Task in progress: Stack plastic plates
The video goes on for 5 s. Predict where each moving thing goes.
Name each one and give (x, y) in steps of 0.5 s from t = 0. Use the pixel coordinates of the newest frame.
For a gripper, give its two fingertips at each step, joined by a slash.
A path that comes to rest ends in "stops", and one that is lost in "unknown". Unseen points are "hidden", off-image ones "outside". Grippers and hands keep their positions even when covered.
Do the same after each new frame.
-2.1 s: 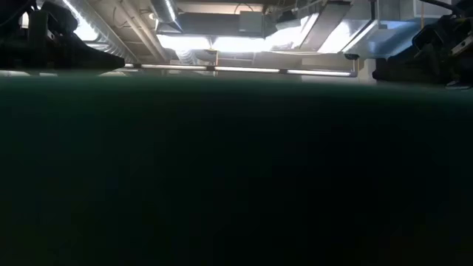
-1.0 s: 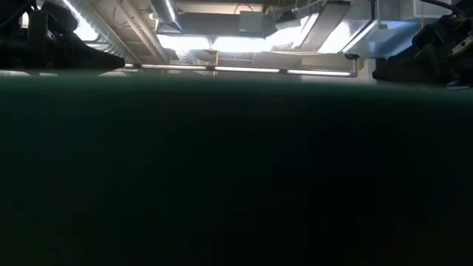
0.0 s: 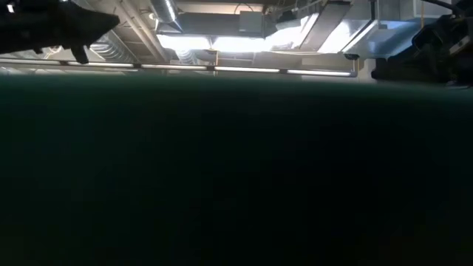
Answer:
teal plate: (236, 170) (236, 170) (236, 170) (236, 169) (236, 168) (236, 165) (236, 157) (236, 150) (233, 172) (255, 149) (270, 135)
robot's left gripper: (119, 18)/(119, 18) (137, 18)/(137, 18) (188, 20)/(188, 20) (223, 52)/(223, 52) (214, 70)/(214, 62) (184, 120)/(187, 112) (175, 167)/(177, 163) (177, 185)/(176, 184) (198, 128)/(198, 128) (233, 90)/(233, 90) (228, 124)/(229, 123)
robot's right gripper: (373, 73)/(372, 74) (371, 43)/(371, 45) (371, 38)/(371, 39) (352, 48)/(352, 49) (340, 26)/(340, 26) (338, 30)/(338, 30) (338, 31)/(338, 32) (338, 31)/(337, 31) (334, 32)/(334, 33) (328, 17)/(328, 17) (329, 7)/(329, 7)

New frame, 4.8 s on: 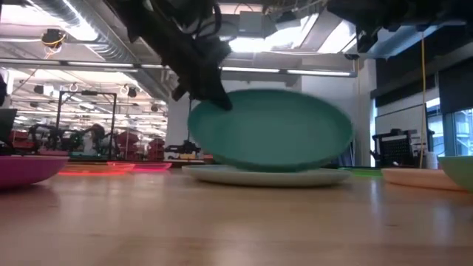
teal plate: (271, 131) (270, 142) (269, 154) (269, 161) stops
large light green plate: (460, 171) (460, 171) (460, 171) (460, 171) (460, 171) (460, 171) (462, 170) (453, 163) (398, 126) (331, 114) (274, 138)
robot's left gripper: (229, 109)/(229, 109) (227, 134)/(229, 133) (221, 139)/(227, 138) (236, 93)/(238, 89) (208, 74)/(207, 67) (208, 81)/(207, 73) (209, 82)/(208, 73) (209, 82)/(208, 74) (209, 82)/(209, 74) (209, 80)/(209, 71) (210, 78)/(210, 69)
robot's right gripper: (329, 6)/(329, 7) (332, 2)/(332, 3) (320, 22)/(319, 22) outside/(343, 16) (439, 62)/(406, 74) (462, 143)/(434, 145) outside/(447, 172) (472, 180)/(471, 181) (404, 122)/(404, 122) (296, 78)/(296, 78) (278, 128)/(278, 128)

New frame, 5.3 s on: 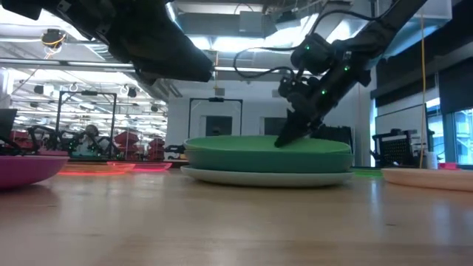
magenta plate: (25, 170) (25, 170) (25, 170) (25, 170) (26, 170) (29, 172) (35, 167) (64, 116) (199, 78) (256, 103) (252, 127)
robot's left gripper: (210, 77)/(210, 68) (192, 86)/(189, 78) (117, 94)/(105, 90) (70, 143)/(52, 146) (66, 162)/(48, 164) (64, 175)/(48, 176) (49, 173)/(47, 173) (96, 120)/(95, 119) (225, 70)/(225, 69) (225, 101)/(225, 101) (221, 113)/(222, 113)
robot's right gripper: (278, 143)/(279, 144) (274, 102)/(274, 105) (298, 69)/(285, 77) (342, 95)/(313, 102) (333, 92)/(307, 99) (334, 92)/(307, 100) (335, 90)/(309, 99) (378, 57)/(347, 70) (381, 45)/(352, 55) (369, 48)/(345, 56) (368, 46)/(344, 55)

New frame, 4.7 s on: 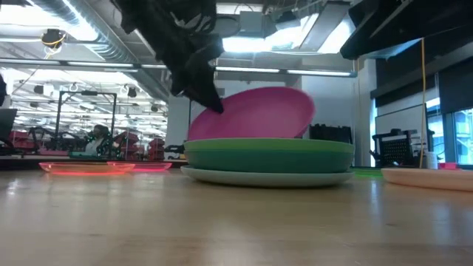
magenta plate: (251, 120) (257, 130) (273, 138) (273, 146) hidden hidden hidden hidden hidden hidden hidden
black plate: hidden hidden hidden hidden hidden hidden hidden hidden (263, 110) (266, 134) (267, 140)
robot's left gripper: (221, 111)/(222, 111) (221, 114)/(223, 113) (213, 127)/(220, 126) (196, 151)/(205, 149) (201, 163)/(211, 160) (202, 165)/(207, 164) (210, 154)/(210, 154) (219, 111)/(219, 111) (239, 108)/(239, 107) (242, 124)/(243, 124) (236, 111)/(239, 107)
robot's right gripper: (368, 48)/(344, 56) (368, 46)/(344, 55) (365, 47)/(342, 55) (373, 67)/(350, 72) (372, 67)/(350, 72) (372, 67)/(350, 72) (372, 67)/(350, 72) (372, 67)/(350, 72) (371, 66)/(349, 71) (372, 66)/(349, 71) (389, 85)/(369, 92)

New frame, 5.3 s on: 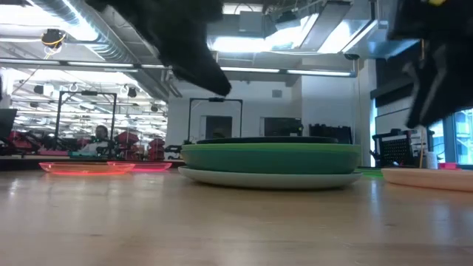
peach plate: (436, 179) (436, 179) (427, 168) (383, 117) (310, 95) (285, 125) (276, 128) hidden hidden hidden hidden
robot's left gripper: (228, 95)/(229, 92) (189, 68)/(184, 63) (202, 78)/(199, 74) (202, 78)/(199, 75) (202, 77)/(200, 73) stops
robot's right gripper: (422, 124)/(410, 126) (456, 175)/(447, 168) (457, 191)/(456, 190) (389, 110)/(388, 110) (318, 84)/(317, 84) (295, 128)/(295, 128) (277, 133)/(277, 133) (277, 120)/(270, 117) (321, 87)/(315, 84) (339, 136)/(340, 132) (347, 161)/(353, 157)

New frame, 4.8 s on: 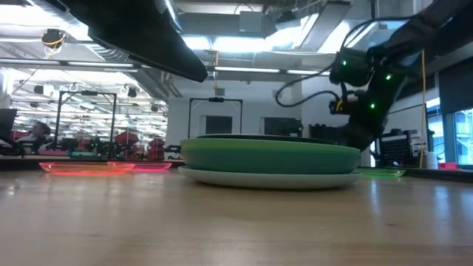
small translucent green plate: (370, 172) (370, 172) (368, 172) (361, 171) hidden (282, 121) (269, 124) (262, 135) hidden hidden hidden
robot's left gripper: (205, 78)/(203, 74) (205, 78)/(203, 74) (205, 79)/(202, 75) (205, 78)/(203, 74) (206, 76)/(204, 72) (206, 76)/(204, 72) (207, 75)/(205, 70) (207, 75)/(205, 70) (203, 74)/(200, 70) (147, 101)/(143, 101) (134, 132)/(133, 137)
robot's right gripper: (347, 157)/(352, 153) (350, 169)/(356, 165) (355, 172)/(356, 172) (343, 166)/(343, 166) (309, 136)/(309, 136) (285, 102)/(285, 102) (292, 118)/(292, 118) (289, 144)/(289, 144) (292, 118)/(287, 116) (319, 78)/(310, 77) (321, 85)/(314, 83)

